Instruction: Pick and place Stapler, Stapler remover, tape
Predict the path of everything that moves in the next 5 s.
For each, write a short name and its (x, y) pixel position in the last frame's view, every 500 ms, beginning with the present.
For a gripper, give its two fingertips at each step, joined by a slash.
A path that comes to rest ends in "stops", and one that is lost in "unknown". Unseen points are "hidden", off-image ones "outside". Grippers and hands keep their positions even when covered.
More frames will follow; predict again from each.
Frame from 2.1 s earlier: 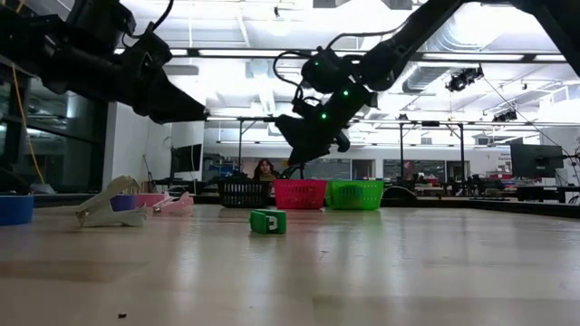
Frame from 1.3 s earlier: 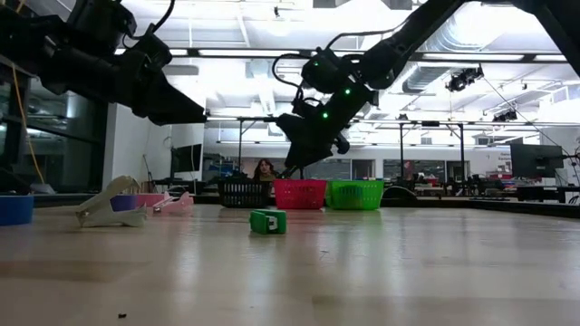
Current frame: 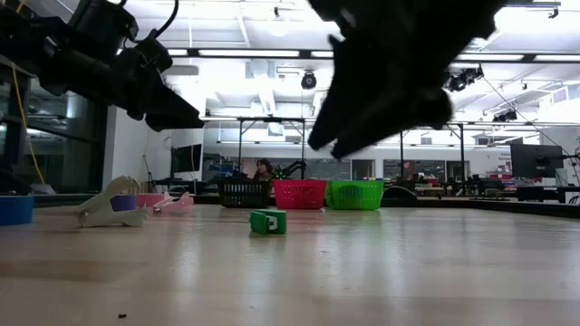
green stapler: (268, 222) (268, 222) (268, 222) (268, 222) (268, 222) (268, 222) (268, 221) (266, 220) (273, 174) (291, 151) hidden
robot's right gripper: (313, 148)/(333, 157) (293, 243)/(320, 245) (281, 251)/(308, 249) (276, 257)/(303, 252) (271, 262)/(307, 253) (267, 255)/(302, 246) (265, 249)/(297, 242) (274, 248)/(289, 245) (272, 175)/(277, 174) (293, 148)/(297, 148) (296, 161)/(300, 162)

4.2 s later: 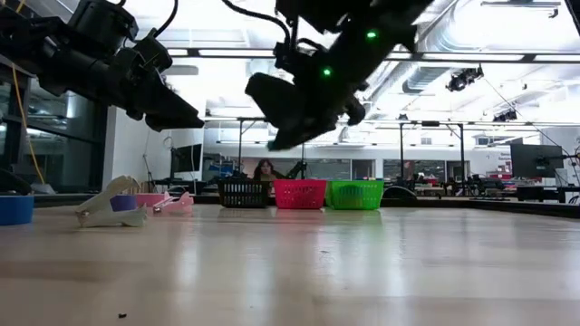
green stapler: (277, 144) (301, 155) hidden hidden hidden hidden hidden hidden hidden hidden hidden
pink tape roll: (150, 200) (150, 200) (150, 200) (150, 200) (150, 200) (150, 200) (150, 200) (150, 200) (150, 200) (150, 200) (165, 176)
robot's left gripper: (203, 121)/(198, 110) (203, 121)/(198, 110) (203, 121)/(198, 110) (203, 121)/(198, 110) (202, 122)/(197, 112) (187, 145)/(193, 140) (177, 139)/(188, 139) (160, 176)/(171, 176) (151, 190)/(162, 193) (148, 203)/(156, 206) (154, 198)/(155, 198)
robot's right gripper: (278, 152)/(283, 152) (300, 157)/(304, 157) (294, 160)/(299, 162) (293, 159)/(304, 161) (293, 150)/(304, 154) (331, 116)/(340, 117) (341, 109)/(349, 107) (341, 103)/(349, 100) (341, 104)/(349, 100) (341, 104)/(349, 101) (337, 108)/(346, 105)

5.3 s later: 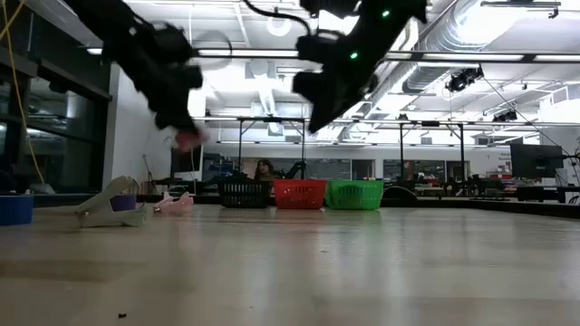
pink tape roll: (189, 139) (198, 30) (203, 15) (205, 13) (208, 12) (223, 40) (267, 107) (315, 151) (337, 168) hidden hidden
robot's left gripper: (196, 138)/(196, 137) (197, 22)/(194, 18) (201, 4)/(197, 0) outside outside (223, 25)/(212, 12) (221, 78)/(221, 73) (212, 92)/(212, 88) stops
robot's right gripper: (312, 132)/(321, 126) (242, 78)/(254, 78) (219, 23)/(231, 29) (216, 7)/(227, 14) (220, 10)/(222, 11) (229, 33)/(231, 34) (272, 105)/(274, 104) (324, 149)/(326, 148) (345, 167)/(346, 167) (351, 172)/(353, 172) (349, 172)/(354, 172)

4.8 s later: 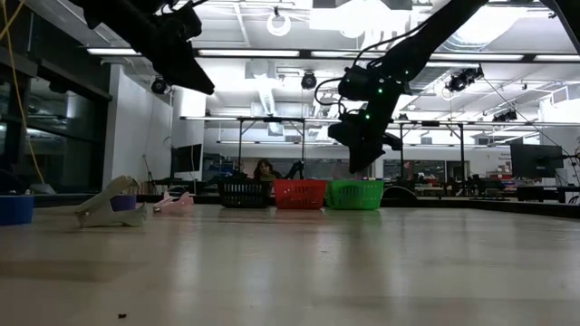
purple tape roll: (119, 203) (119, 203) (119, 203) (119, 203) (119, 203) (119, 203) (119, 203) (119, 202) (116, 202) (110, 203) (165, 173)
pink staple remover: (174, 204) (174, 204) (174, 204) (174, 204) (174, 204) (174, 204) (174, 204) (174, 204) (174, 204) (174, 204) (188, 204)
robot's left gripper: (211, 92)/(212, 88) (207, 97)/(207, 92) (157, 130)/(158, 127) (153, 155)/(154, 150) (128, 176)/(132, 175) (124, 175)/(128, 175) (108, 193)/(112, 194) (115, 191)/(118, 191) (121, 188)/(124, 188) (103, 200)/(104, 200) (159, 180)/(159, 179)
robot's right gripper: (351, 172)/(355, 172) (350, 172)/(355, 172) (339, 138)/(344, 139) (327, 123)/(330, 124) (327, 123)/(331, 124) (328, 123)/(331, 125) (328, 123)/(331, 125) (328, 123)/(331, 125) (329, 124)/(332, 125) (329, 125)/(333, 126) (320, 126)/(323, 127)

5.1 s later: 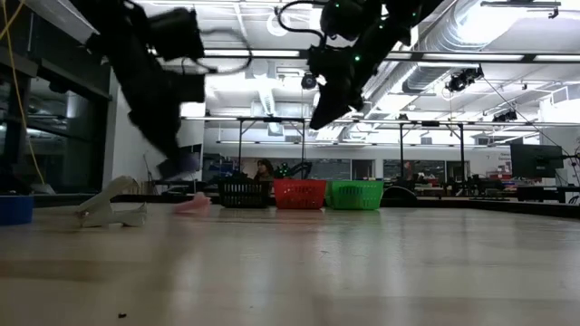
purple tape roll: (179, 166) (212, 70) (227, 6) (238, 10) (246, 13) (250, 15) (253, 17) (260, 36) (269, 66) (294, 101) (330, 138)
robot's left gripper: (178, 164)/(178, 163) (209, 63)/(207, 60) outside outside outside outside outside (250, 3)/outside (253, 39)/(249, 29) (227, 82)/(228, 77) (217, 96)/(218, 92)
robot's right gripper: (310, 127)/(313, 128) (258, 82)/(260, 84) (268, 16)/(271, 20) (260, 8)/(263, 13) (261, 16)/(265, 21) (261, 14)/(264, 20) (258, 14)/(264, 23) (261, 24)/(262, 25) (267, 51)/(269, 53) (314, 120)/(316, 120) (348, 149)/(350, 149)

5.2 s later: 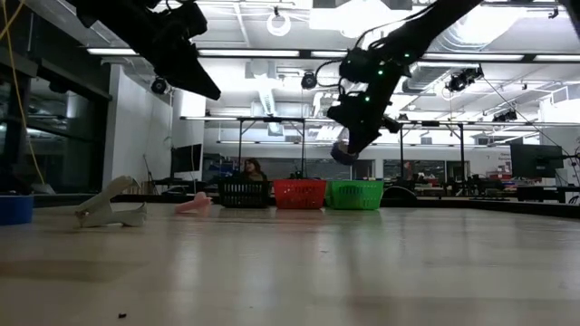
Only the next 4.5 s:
blue tape roll: (12, 210) (12, 210) (12, 210) (12, 210) (12, 210) (12, 210) (12, 210) (12, 210) (12, 209) (66, 183)
robot's left gripper: (217, 96)/(218, 92) (206, 108)/(206, 105) (196, 116)/(197, 112) (162, 137)/(162, 134) (112, 170)/(115, 167) (63, 171)/(70, 166) (10, 181)/(9, 178) (17, 183)/(12, 177) outside (46, 196)/(43, 196)
robot's right gripper: (350, 154)/(352, 154) (356, 178)/(358, 177) (356, 180)/(361, 180) (352, 176)/(360, 176) (343, 132)/(350, 134) (326, 117)/(331, 120) (319, 113)/(323, 116) (320, 113)/(324, 116) (322, 120)/(326, 123) (322, 151)/(325, 153)

